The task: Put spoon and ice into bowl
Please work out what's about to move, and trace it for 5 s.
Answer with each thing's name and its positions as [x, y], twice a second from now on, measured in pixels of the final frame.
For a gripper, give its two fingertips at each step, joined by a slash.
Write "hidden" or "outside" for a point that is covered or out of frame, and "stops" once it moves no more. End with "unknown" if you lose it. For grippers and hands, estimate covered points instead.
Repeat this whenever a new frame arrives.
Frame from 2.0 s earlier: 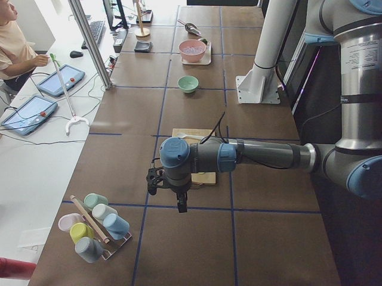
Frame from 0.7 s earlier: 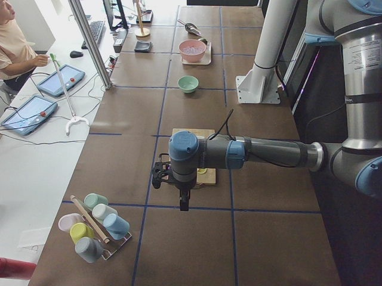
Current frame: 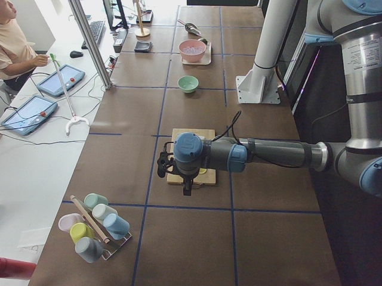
white spoon: [190, 136] hidden hidden [190, 136] [190, 136] [191, 133] [192, 115] [194, 97] [195, 87] [196, 79] [194, 81]
left gripper (near arm): [187, 195]/[187, 192] [184, 174]/[184, 171] [185, 160]/[186, 157] [187, 147]/[187, 144] [187, 141]/[188, 138] [188, 137]/[188, 134] [191, 118]/[191, 116] [193, 99]/[193, 97] [194, 88]/[194, 86] [194, 81]/[194, 79] [193, 85]/[193, 83]

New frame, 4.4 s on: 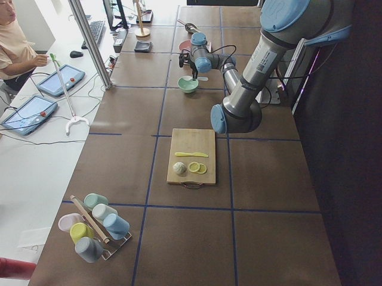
left gripper (near arm): [195, 80]/[195, 78] [193, 84]/[194, 82] [192, 88]/[193, 86] [191, 92]/[192, 90] [192, 96]/[193, 94] [194, 100]/[194, 97] [195, 103]/[196, 101] [195, 103]/[196, 100] [195, 103]/[196, 100] [195, 104]/[195, 101] [194, 107]/[194, 104]
right gripper (far arm): outside outside outside [193, 23]/[193, 21] [193, 31]/[193, 29] [193, 40]/[193, 38] [193, 48]/[193, 47] [193, 50]/[193, 48] [193, 51]/[193, 49] [193, 61]/[193, 59] [190, 63]/[190, 61]

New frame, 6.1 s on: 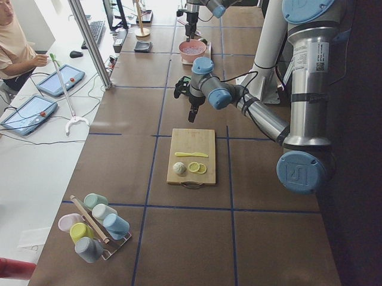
left gripper (near arm): [191, 122]/[192, 120] [180, 147]/[178, 144] [178, 163]/[175, 160] [177, 177]/[174, 174] [176, 191]/[173, 189] [178, 196]/[176, 193] [182, 196]/[180, 194] [185, 199]/[183, 196] [186, 203]/[185, 200] stops
right gripper (far arm): [188, 42]/[188, 40] [193, 19]/[193, 17] outside outside outside outside outside outside outside outside outside

